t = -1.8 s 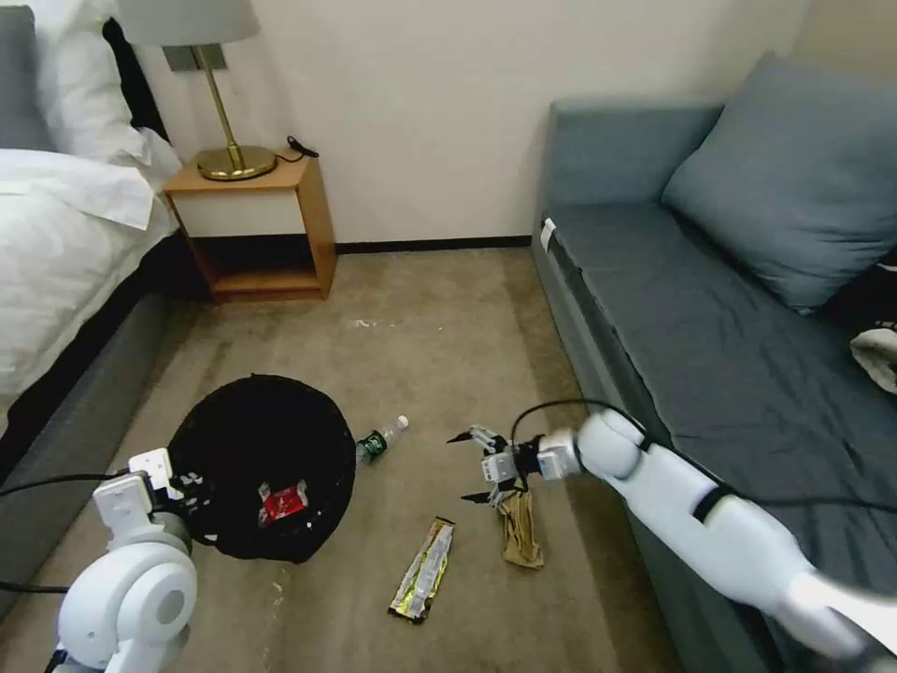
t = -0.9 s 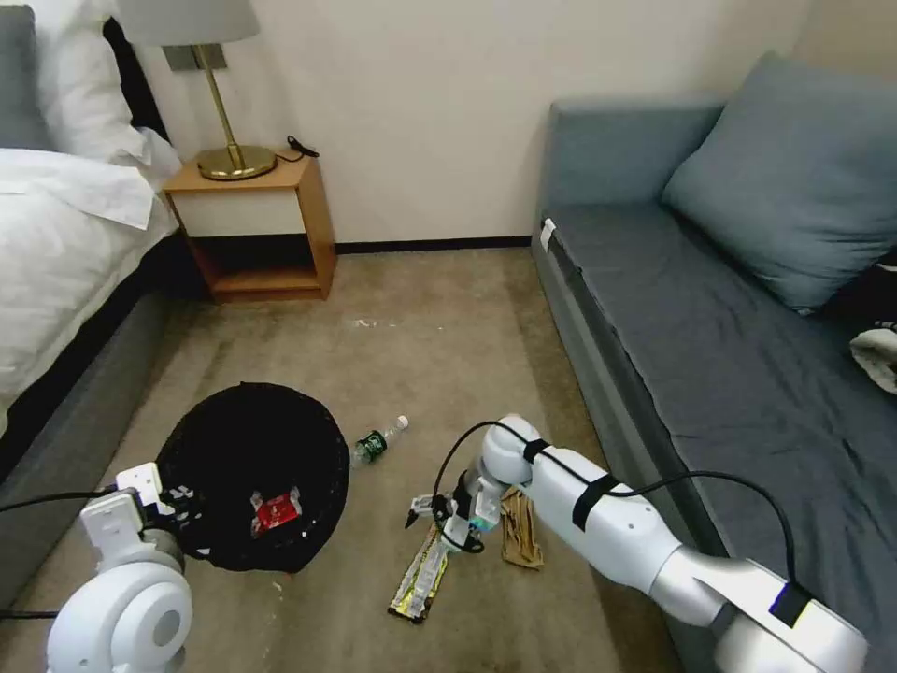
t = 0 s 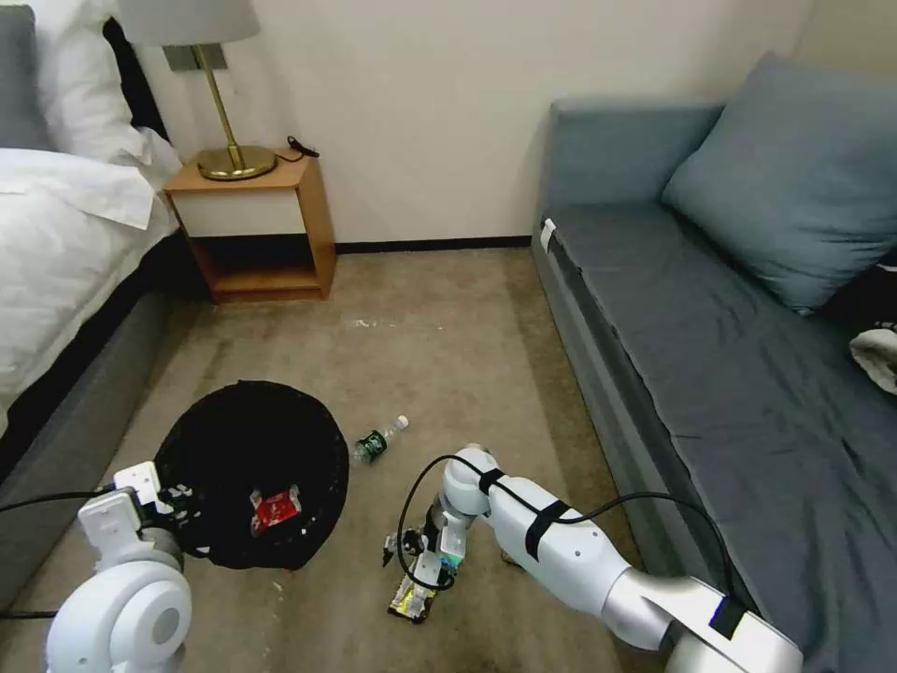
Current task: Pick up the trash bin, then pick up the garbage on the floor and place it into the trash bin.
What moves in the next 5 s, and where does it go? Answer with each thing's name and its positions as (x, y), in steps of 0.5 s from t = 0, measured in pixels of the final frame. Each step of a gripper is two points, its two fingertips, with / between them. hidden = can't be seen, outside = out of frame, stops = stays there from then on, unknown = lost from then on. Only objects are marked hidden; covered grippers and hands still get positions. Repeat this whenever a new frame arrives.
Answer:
yellow and silver snack wrapper: (423, 571) (423, 571) (422, 572) (427, 548) (432, 524) (403, 468) (365, 405) (305, 390) (265, 445) (255, 465) (264, 462)
robot's right gripper: (387, 564)/(435, 582) (394, 563)/(441, 580) (404, 566)/(442, 580) (416, 569)/(429, 574) (435, 537)/(435, 538) (461, 439)/(461, 440) (409, 369)/(409, 369) (305, 381)/(305, 381) (263, 440)/(263, 441) (258, 466)/(254, 474) (279, 443)/(258, 488)

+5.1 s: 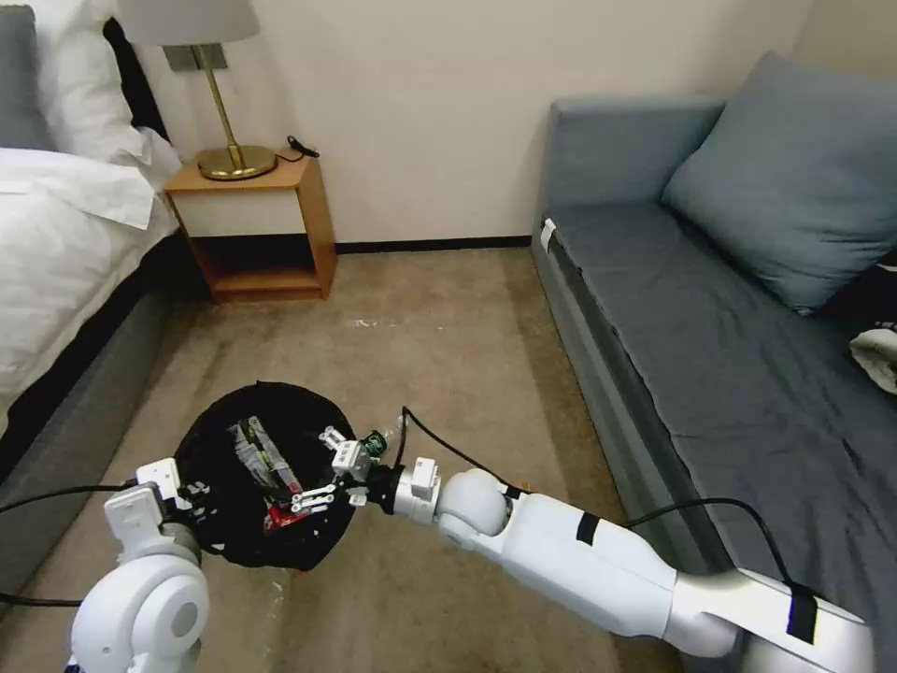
black lined trash bin: (268, 475) (266, 477) (264, 464) (266, 461) (274, 455) (279, 452) (282, 455) (284, 458) (282, 463) (279, 469) (282, 471)
yellow and silver snack wrapper: (266, 461) (268, 466) (265, 454) (267, 451) (277, 447) (282, 442) (284, 445) (285, 449) (284, 453) stops
robot's left gripper: (189, 479)/(190, 478) (187, 480)/(188, 480) (184, 468)/(185, 467) (184, 466)/(186, 466) (194, 460)/(195, 460) (202, 455)/(203, 455) (210, 456)/(211, 456) (209, 459)/(210, 458) (219, 462)/(220, 461) (202, 468)/(203, 468) (204, 468)/(205, 467)
robot's right gripper: (288, 435)/(263, 487) (409, 332)/(376, 382) (492, 394)/(482, 443) (509, 457)/(514, 505) (517, 477)/(536, 525) (509, 482)/(532, 528) (505, 493)/(528, 542) (521, 457)/(520, 507) (530, 466)/(501, 504) (538, 472)/(494, 498) (527, 501)/(483, 525)

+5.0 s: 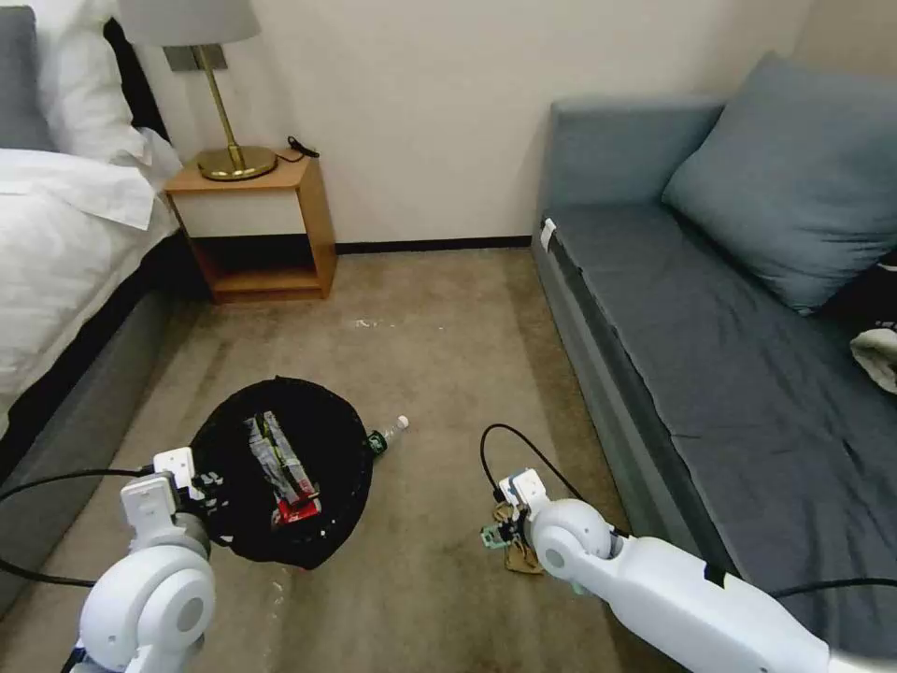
crumpled brown paper bag: (521, 531) (521, 531) (521, 531) (521, 531) (521, 531) (524, 530) (528, 524) (530, 485) (516, 387) (378, 372) (320, 419)
robot's right gripper: (527, 501)/(483, 525) (522, 496)/(480, 519) (537, 505)/(495, 529) (541, 510)/(499, 532) (538, 508)/(498, 529) (532, 518)/(513, 527) (525, 519)/(525, 519) (529, 479)/(529, 479) (502, 373)/(501, 373) (370, 370)/(370, 370) (291, 444)/(291, 444)

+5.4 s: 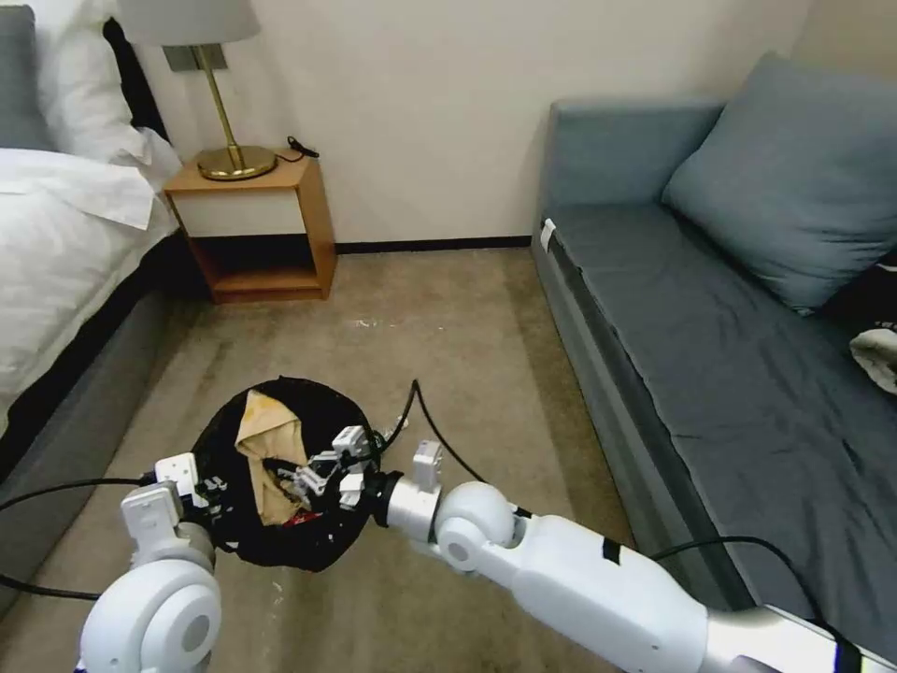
black lined trash bin: (286, 474) (287, 472) (287, 471) (289, 471) (288, 471) (285, 472) (283, 473) (280, 476) (274, 478) (266, 478) (256, 478)
yellow and silver snack wrapper: (286, 459) (287, 456) (287, 455) (288, 456) (286, 455) (282, 454) (281, 455) (277, 458) (272, 460) (263, 459) (254, 459)
crumpled brown paper bag: (273, 457) (262, 455) (260, 461) (281, 479) (283, 479) (281, 479) (279, 481) (277, 484) (272, 487) (264, 487) (255, 487)
clear plastic bottle with green label: (377, 442) (377, 442) (377, 442) (377, 442) (377, 442) (377, 442) (377, 442) (377, 442) (377, 444) (377, 455) (374, 464)
robot's left gripper: (207, 471)/(208, 471) (209, 470)/(210, 470) (209, 467)/(210, 467) (211, 469)/(212, 469) (211, 468)/(212, 468) (206, 469)/(208, 468) (205, 472)/(206, 472) (199, 475)/(200, 475) (194, 478)/(195, 478) (185, 481)/(186, 480) (174, 482)/(175, 481)
robot's right gripper: (266, 462)/(266, 462) (240, 473)/(238, 475) (278, 437)/(248, 467) (318, 420)/(278, 472) (360, 359)/(315, 400) (535, 354)/(468, 371) (554, 401)/(487, 413) (551, 403)/(484, 415) (542, 412)/(475, 425) (536, 413)/(470, 427) (532, 411)/(466, 427)

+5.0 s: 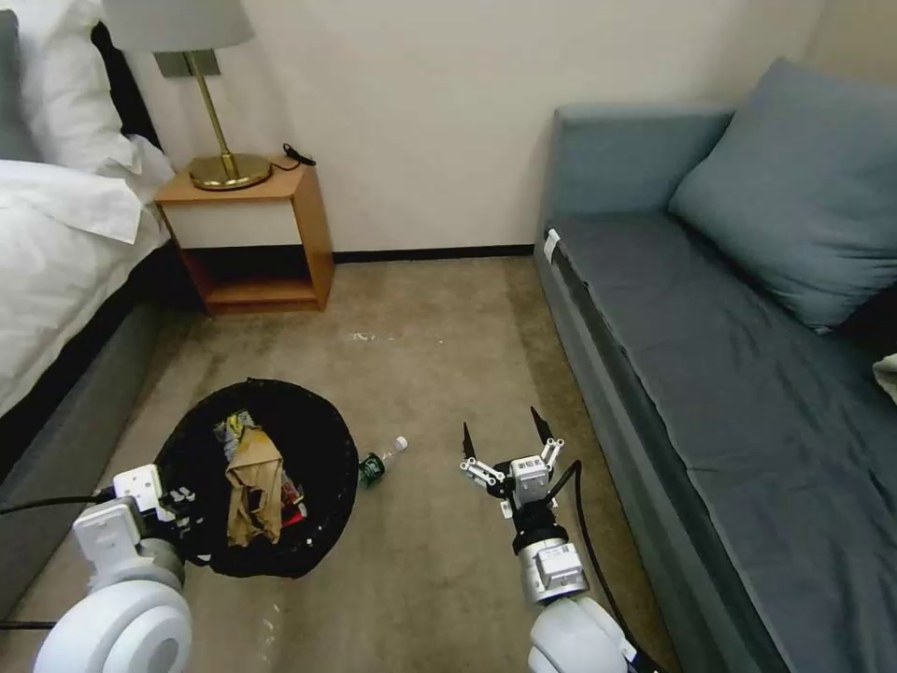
black lined trash bin: (256, 478) (254, 478) (251, 478) (249, 478) (248, 477) (248, 477) (247, 476) (243, 475) (237, 474) (231, 475) (227, 477)
yellow and silver snack wrapper: (254, 459) (251, 459) (248, 460) (245, 460) (245, 459) (245, 459) (244, 459) (241, 458) (234, 458) (228, 458) (224, 460)
crumpled brown paper bag: (255, 487) (252, 487) (249, 488) (247, 488) (247, 487) (247, 487) (246, 486) (243, 485) (238, 484) (233, 485) (229, 487)
clear plastic bottle with green label: (374, 464) (373, 477) (371, 491) (368, 509) (365, 529) (362, 551) (359, 573) stops
robot's left gripper: (174, 482)/(175, 481) (170, 483)/(171, 482) (166, 483)/(168, 483) (165, 483)/(166, 483) (166, 482)/(167, 481) (165, 481)/(167, 481) (165, 482)/(167, 482) (161, 481)/(162, 481) (149, 481)/(150, 481) (141, 486)/(142, 486) (133, 490)/(134, 490)
robot's right gripper: (532, 411)/(466, 427) (528, 415)/(463, 430) (523, 414)/(459, 431) (521, 414)/(458, 431) (513, 412)/(451, 430) (504, 413)/(443, 432) (493, 406)/(433, 428) (446, 402)/(419, 451) (412, 470)/(427, 525) (377, 515)/(406, 566) (331, 547)/(368, 592)

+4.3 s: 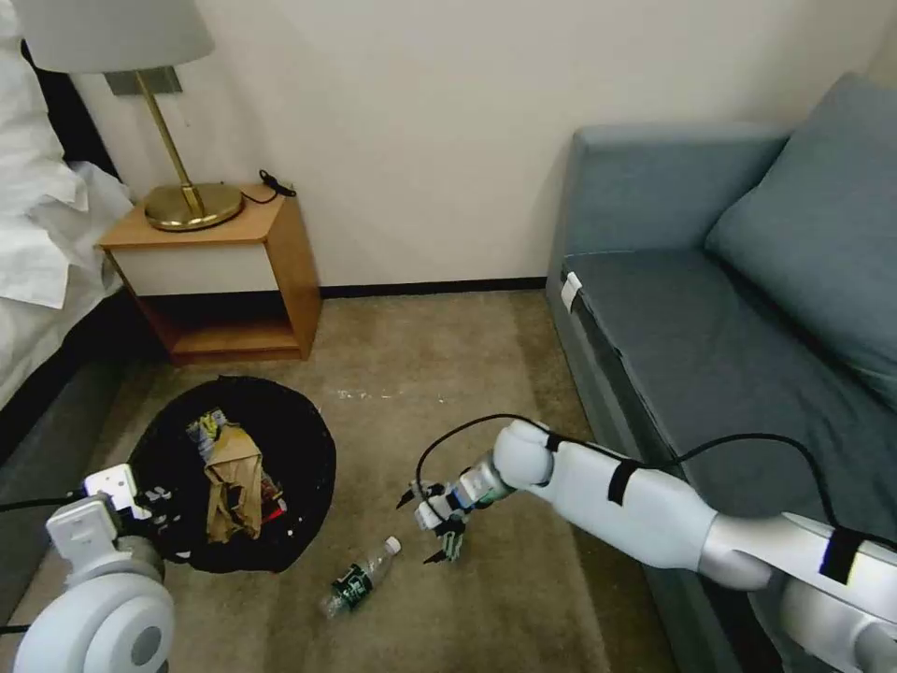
black lined trash bin: (233, 474) (228, 476) (224, 479) (220, 481) (217, 482) (216, 483) (216, 484) (217, 484) (221, 481) (225, 479) (228, 479)
yellow and silver snack wrapper: (230, 457) (226, 459) (221, 462) (217, 464) (213, 464) (212, 464) (212, 464) (213, 464) (217, 462) (221, 460) (224, 461)
crumpled brown paper bag: (234, 484) (230, 486) (227, 488) (223, 491) (219, 493) (219, 494) (219, 494) (220, 492) (224, 490) (228, 488) (232, 488)
clear plastic bottle with green label: (359, 579) (359, 579) (359, 579) (359, 579) (359, 579) (359, 579) (359, 579) (359, 585) (383, 522) (407, 460) (367, 398)
robot's left gripper: (147, 484)/(148, 483) (132, 490)/(133, 489) (133, 491)/(134, 490) (133, 493)/(135, 493) (128, 496)/(129, 495) (124, 497)/(126, 496) (126, 498)/(127, 497) (128, 497)/(129, 497) (131, 493)/(132, 492) (137, 489)/(139, 488) (142, 491)/(143, 491)
robot's right gripper: (398, 509)/(426, 561) (342, 537)/(377, 584) (328, 554)/(364, 597) (360, 543)/(394, 584) (383, 532)/(412, 574) (369, 533)/(395, 578) (352, 550)/(376, 599) (353, 567)/(367, 598) (322, 513)/(328, 528) (397, 450)/(400, 464) (418, 375)/(413, 389)

